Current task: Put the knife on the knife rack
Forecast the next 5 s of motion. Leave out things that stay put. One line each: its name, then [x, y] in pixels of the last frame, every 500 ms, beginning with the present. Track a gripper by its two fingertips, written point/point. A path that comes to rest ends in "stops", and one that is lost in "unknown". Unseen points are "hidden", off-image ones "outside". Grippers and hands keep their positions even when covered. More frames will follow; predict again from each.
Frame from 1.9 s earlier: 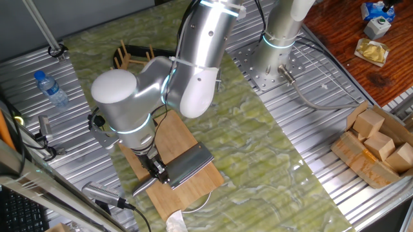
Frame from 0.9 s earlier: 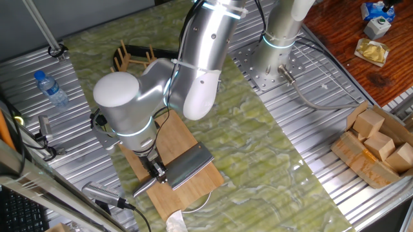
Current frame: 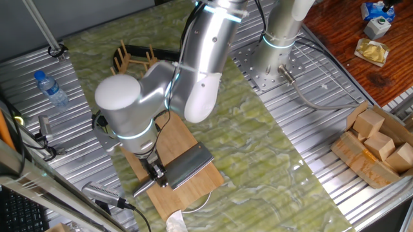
gripper: [168, 183]/[159, 171] [166, 185]/[157, 173] [165, 183]/[158, 175] [166, 182]/[158, 174] [164, 180]/[159, 176] [164, 180]/[159, 176] [165, 179]/[160, 175] [164, 178]/[159, 174] [164, 178]/[158, 174] [164, 175]/[158, 172] [165, 173]/[159, 170]

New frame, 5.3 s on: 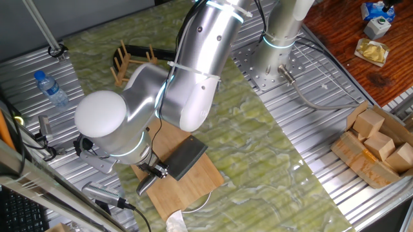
steel cleaver knife: [177, 162] [177, 162] [176, 162] [175, 161] [173, 160] [172, 159] [170, 157] [169, 159] stops

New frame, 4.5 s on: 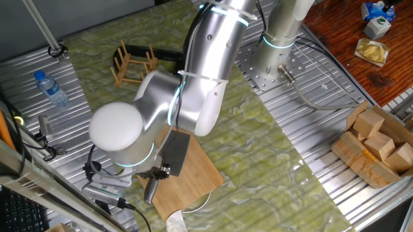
steel cleaver knife: [170, 161] [169, 160] [169, 161] [170, 162] [170, 162] [169, 158] [167, 148] [166, 142] [164, 139] [163, 137] [163, 135]
gripper: [164, 176]/[157, 175] [164, 175]/[157, 174] [164, 175]/[157, 175] [164, 176]/[156, 175] [164, 175]/[157, 174] [163, 173]/[156, 172] [163, 161]/[156, 161] [163, 155]/[156, 156] [162, 151]/[155, 152] [162, 149]/[154, 150] [161, 148]/[154, 149]

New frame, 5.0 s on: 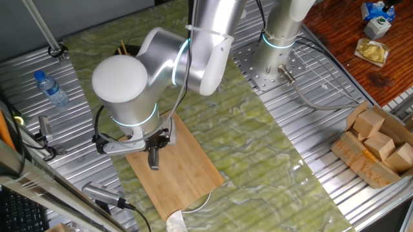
steel cleaver knife: [163, 135] [163, 135] [164, 134] [164, 135] [165, 136] [166, 138] [167, 140] [168, 148] [170, 173] [173, 175] [176, 177]
gripper: [161, 148]/[154, 149] [162, 145]/[154, 147] [162, 143]/[155, 145] [163, 143]/[155, 144] [165, 141]/[157, 142] [165, 140]/[158, 142] [167, 139]/[159, 141] [168, 138]/[160, 140] [166, 139]/[163, 139] [164, 143]/[164, 143] [167, 158]/[167, 158]

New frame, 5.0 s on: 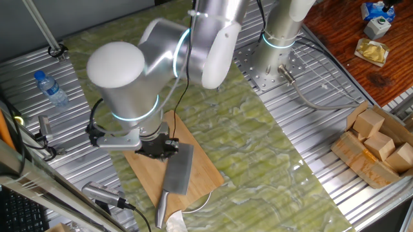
gripper: [169, 159]/[169, 159] [173, 166]/[173, 166] [173, 168]/[173, 168] [173, 172]/[169, 172] [170, 178]/[165, 177] [173, 180]/[164, 179] [175, 183]/[166, 182] [176, 184]/[167, 183] stops

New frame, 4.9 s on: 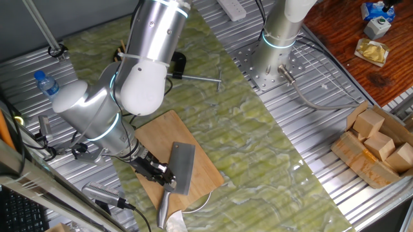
gripper: [179, 184]/[170, 183] [179, 184]/[170, 183] [179, 184]/[171, 183] [178, 184]/[174, 183] [178, 184]/[174, 183] [176, 183]/[176, 183] [178, 184]/[175, 183] [181, 182]/[181, 182] [188, 186]/[188, 186] [191, 194]/[191, 194] [190, 195]/[190, 195]

